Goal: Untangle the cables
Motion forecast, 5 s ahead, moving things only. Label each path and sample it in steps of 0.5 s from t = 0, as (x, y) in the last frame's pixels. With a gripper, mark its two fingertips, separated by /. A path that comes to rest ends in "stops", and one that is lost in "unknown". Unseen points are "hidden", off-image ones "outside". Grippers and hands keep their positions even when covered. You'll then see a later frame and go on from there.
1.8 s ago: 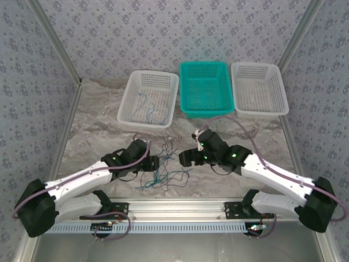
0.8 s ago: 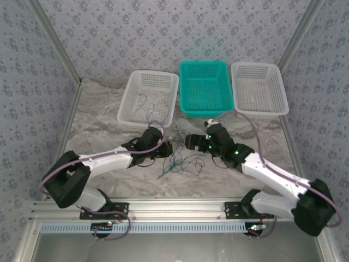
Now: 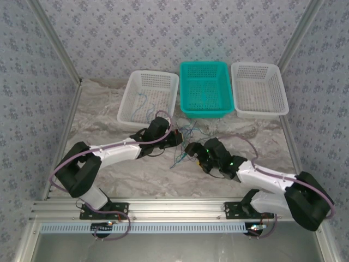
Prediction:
blue cable: (190, 135) (194, 134) (198, 133) (196, 137) (190, 143) (176, 132) (157, 109) (151, 102) (155, 106) stops
black cable: (189, 137) (195, 134) (201, 131) (210, 133) (223, 139) (227, 142) (227, 142) (223, 139) (213, 133) (200, 129) (199, 129)
black cable: (192, 143) (197, 138) (203, 132) (212, 134) (224, 140) (229, 142) (229, 142) (224, 139) (215, 134) (203, 130) (201, 131)
black cable: (191, 145) (196, 139) (202, 133) (211, 135) (222, 141) (227, 144) (227, 144) (222, 141) (211, 136) (197, 133) (196, 133)
green cable: (187, 147) (193, 142) (200, 137) (211, 139) (225, 145) (230, 147) (229, 147) (222, 143) (211, 137) (200, 133) (199, 133)
green cable: (186, 146) (193, 141) (200, 135) (212, 137) (226, 144) (231, 146) (230, 146) (224, 141) (214, 135) (204, 129) (203, 130)
robot's left gripper: (182, 138)/(182, 138) (181, 138)/(188, 137) (179, 136)/(186, 140) (196, 151)/(197, 151) (186, 151)/(186, 151) (163, 138)/(163, 138) (148, 98)/(148, 98) (145, 108)/(152, 108) (155, 111)/(165, 109) (170, 134)/(178, 131) (181, 127)/(186, 123)
robot's right gripper: (187, 150)/(197, 162) (194, 142)/(194, 142) (209, 131)/(210, 131) (208, 132)/(208, 132) (229, 141)/(229, 141) (244, 152)/(244, 152) (242, 149)/(242, 150) (231, 137)/(232, 138) (218, 133)/(219, 133) (207, 128)/(207, 128) (203, 129)/(203, 129)

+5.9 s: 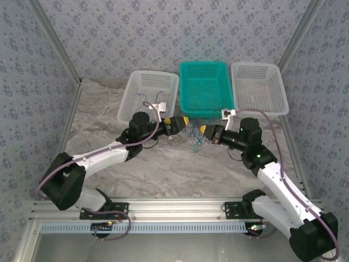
black cable: (196, 129) (194, 132) (194, 135) (193, 135) (188, 128) (183, 119) (182, 115) (179, 116) (177, 109) (193, 111) (201, 96)
black cable: (198, 132) (197, 137) (196, 140) (209, 145) (223, 147) (229, 149) (230, 153) (235, 154) (239, 153) (228, 150) (224, 149)
black cable: (193, 134) (192, 140) (191, 144) (205, 147) (220, 150) (227, 152) (228, 155) (232, 156) (234, 156) (226, 152) (221, 151)
green cable: (197, 134) (195, 140) (196, 143) (214, 147) (229, 153) (234, 158) (230, 159) (232, 161) (232, 161) (227, 158) (221, 153)
green cable: (201, 130) (199, 134) (201, 138) (216, 144) (229, 150) (234, 155) (232, 158) (233, 160) (234, 159) (227, 155) (219, 149)
robot's left gripper: (178, 120)/(187, 119) (170, 108)/(181, 109) (187, 131)/(187, 131) (173, 118)/(173, 118) (154, 104)/(154, 104) (136, 80)/(136, 80) (147, 75)/(147, 75) (147, 75)/(147, 75) (140, 76)/(140, 76) (157, 107)/(159, 107) (173, 117)/(182, 120)
robot's right gripper: (201, 128)/(201, 128) (200, 137)/(201, 137) (199, 140)/(199, 140) (214, 138)/(215, 138) (240, 151)/(241, 151) (243, 154)/(244, 154) (232, 136)/(245, 146) (192, 141)/(207, 131) (197, 133)/(197, 133) (216, 99)/(216, 98) (221, 65)/(221, 65)

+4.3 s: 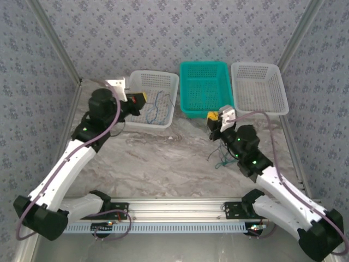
black cable: (188, 112) (199, 109) (205, 77) (219, 86) (227, 103) (229, 106) (227, 92) (221, 57) (212, 75) (204, 93) (202, 95)
black cable: (230, 151) (225, 148) (223, 149) (222, 150) (220, 154) (223, 156) (226, 156) stops
black cable: (227, 153) (225, 152) (216, 150) (213, 150) (211, 156) (212, 155) stops
green cable: (228, 159) (227, 156) (212, 149) (207, 146) (208, 151) (210, 150) stops
green cable: (229, 157) (224, 153) (213, 143) (208, 141) (209, 146) (210, 145) stops
robot's left gripper: (145, 94)/(145, 94) (170, 111)/(177, 113) (187, 120)/(198, 129) (214, 119)/(217, 122) (217, 88)/(217, 88) (216, 86)/(216, 86) (208, 94)/(214, 98) (188, 104)/(200, 114) (170, 112)/(184, 122) (171, 115)/(185, 124) (176, 122)/(190, 130)
robot's right gripper: (208, 114)/(209, 114) (216, 83)/(217, 83) (228, 49)/(228, 49) (222, 61)/(222, 61) (240, 101)/(240, 101) (231, 103)/(231, 103) (236, 50)/(237, 50) (220, 18)/(221, 18) (200, 52)/(200, 52) (199, 78)/(215, 82) (223, 97)/(242, 106)

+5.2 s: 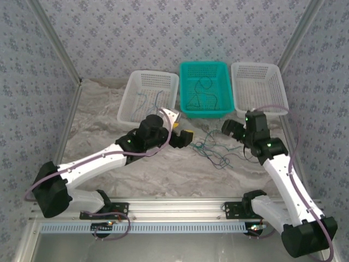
black cable: (226, 156) (226, 156) (225, 155) (223, 154) (218, 150) (214, 145) (210, 142) (208, 141) stops
black cable: (213, 153) (213, 154) (214, 155) (213, 155) (208, 152) (203, 149) (199, 147) stops
green cable: (212, 148) (212, 149) (212, 150) (211, 150) (206, 145) (201, 140) (197, 136) (194, 136) stops
green cable: (210, 144) (210, 144) (211, 146) (211, 145) (208, 140) (204, 135) (201, 131) (197, 131) stops
robot's left gripper: (178, 124)/(192, 132) (183, 124)/(197, 131) (182, 126)/(196, 132) (183, 128)/(197, 134) (196, 133)/(208, 140) (205, 128)/(212, 133) (202, 136)/(203, 137) (196, 139)/(198, 140) stops
robot's right gripper: (226, 126)/(244, 134) (211, 141)/(225, 145) (217, 150)/(219, 150) (222, 132)/(222, 132) (219, 121)/(219, 121) (204, 124)/(205, 124) (229, 118)/(229, 118) (265, 124)/(265, 124) (233, 116)/(239, 122) (211, 134)/(220, 137) (206, 139)/(218, 134)

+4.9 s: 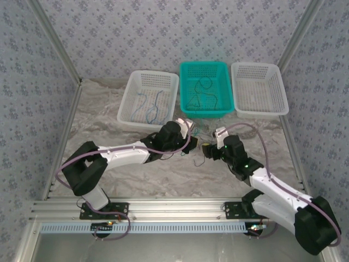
black cable: (207, 141) (206, 142) (206, 141) (207, 139) (207, 138) (216, 136) (228, 135) (231, 130) (221, 131) (211, 134) (215, 133)
black cable: (198, 147) (199, 148) (203, 146) (206, 146) (204, 146) (207, 144) (212, 142) (222, 133) (219, 137) (205, 141) (198, 148)
green cable: (193, 138) (195, 141) (202, 141) (202, 139) (200, 137) (213, 138) (230, 140) (234, 134) (218, 138) (203, 138) (197, 140)
green cable: (196, 133) (197, 136) (203, 138) (203, 136) (202, 135) (215, 135) (232, 137) (236, 131) (223, 136) (214, 136) (206, 135)
robot's left gripper: (196, 139)/(198, 140) (195, 139)/(198, 140) (195, 139)/(200, 141) (196, 134)/(202, 139) (201, 137)/(204, 138) (202, 134)/(202, 134) (199, 137)/(199, 138) (182, 148)/(185, 149) (189, 138)/(196, 142) (197, 130)/(208, 135) (196, 137)/(197, 137)
robot's right gripper: (205, 144)/(217, 139) (206, 130)/(206, 129) (209, 123)/(209, 123) (206, 124)/(206, 124) (204, 122)/(204, 121) (228, 121)/(228, 121) (240, 126)/(240, 126) (244, 109)/(244, 110) (228, 104)/(228, 104) (210, 109)/(210, 109) (225, 108)/(225, 108)

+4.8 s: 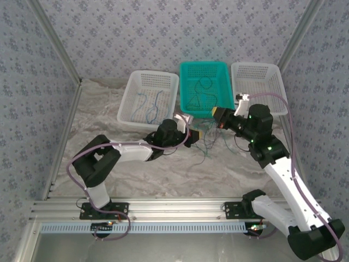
black cable: (210, 134) (222, 132) (233, 130) (245, 126) (282, 113) (310, 101) (282, 76) (238, 49) (213, 60) (204, 94) (204, 94)
black cable: (202, 146) (191, 152) (181, 157) (173, 158) (166, 155) (161, 153) (166, 153) (168, 154) stops
green cable: (202, 139) (190, 143) (178, 147) (170, 150) (166, 148) (163, 146) (167, 147) (168, 149) (168, 148) (168, 147) (169, 145)
green cable: (213, 135) (196, 136) (181, 137) (174, 139) (170, 137) (168, 136) (170, 137) stops
robot's left gripper: (201, 133)/(201, 133) (188, 143)/(188, 143) (172, 149)/(173, 149) (161, 151)/(161, 151) (157, 153)/(157, 153) (145, 154)/(145, 154) (150, 157)/(150, 157) (153, 157)/(154, 157) (153, 155)/(154, 155) (152, 155)/(153, 155) (155, 150)/(156, 150)
robot's right gripper: (214, 109)/(214, 109) (259, 109)/(259, 109) (286, 120)/(286, 120) (309, 111)/(309, 111) (319, 98)/(319, 99) (336, 97)/(336, 98) (293, 57)/(294, 57) outside (209, 62)/(209, 62) (207, 70)/(223, 77) (205, 92)/(222, 93)

